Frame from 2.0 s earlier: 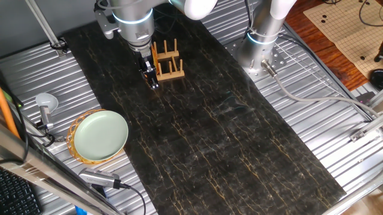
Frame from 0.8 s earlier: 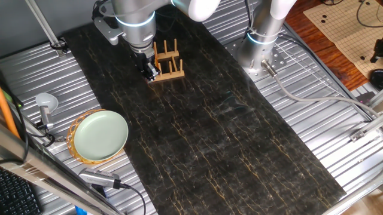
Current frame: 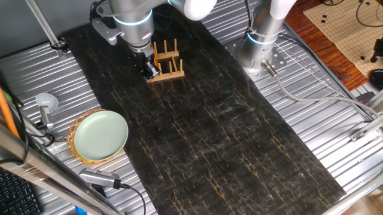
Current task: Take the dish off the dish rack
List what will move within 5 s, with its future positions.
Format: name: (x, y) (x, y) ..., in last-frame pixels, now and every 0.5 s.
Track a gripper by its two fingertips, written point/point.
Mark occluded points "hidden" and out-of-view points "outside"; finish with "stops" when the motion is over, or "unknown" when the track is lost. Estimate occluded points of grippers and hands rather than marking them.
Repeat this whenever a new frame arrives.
gripper: (147, 79)/(147, 79) (147, 79)/(147, 79) (139, 70)/(139, 70) (131, 62)/(125, 61) (129, 56)/(121, 57) (138, 53)/(130, 54) (144, 51)/(136, 52) (146, 52)/(138, 53) (144, 52)/(141, 53) stops

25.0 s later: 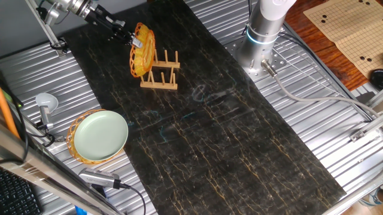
yellow woven dish: (142, 50) (143, 47) (144, 48) (145, 53) (150, 66) (152, 71) (151, 78) (147, 85) (137, 94) (128, 103) (123, 103)
gripper: (141, 47)/(140, 47) (140, 44)/(140, 44) (144, 45)/(144, 46) (146, 53)/(145, 53) (151, 67)/(150, 66) (154, 73)/(153, 72) (153, 81)/(152, 81) (150, 88)/(149, 87) (140, 97)/(139, 97) (131, 109)/(130, 109) (127, 108)/(126, 108)

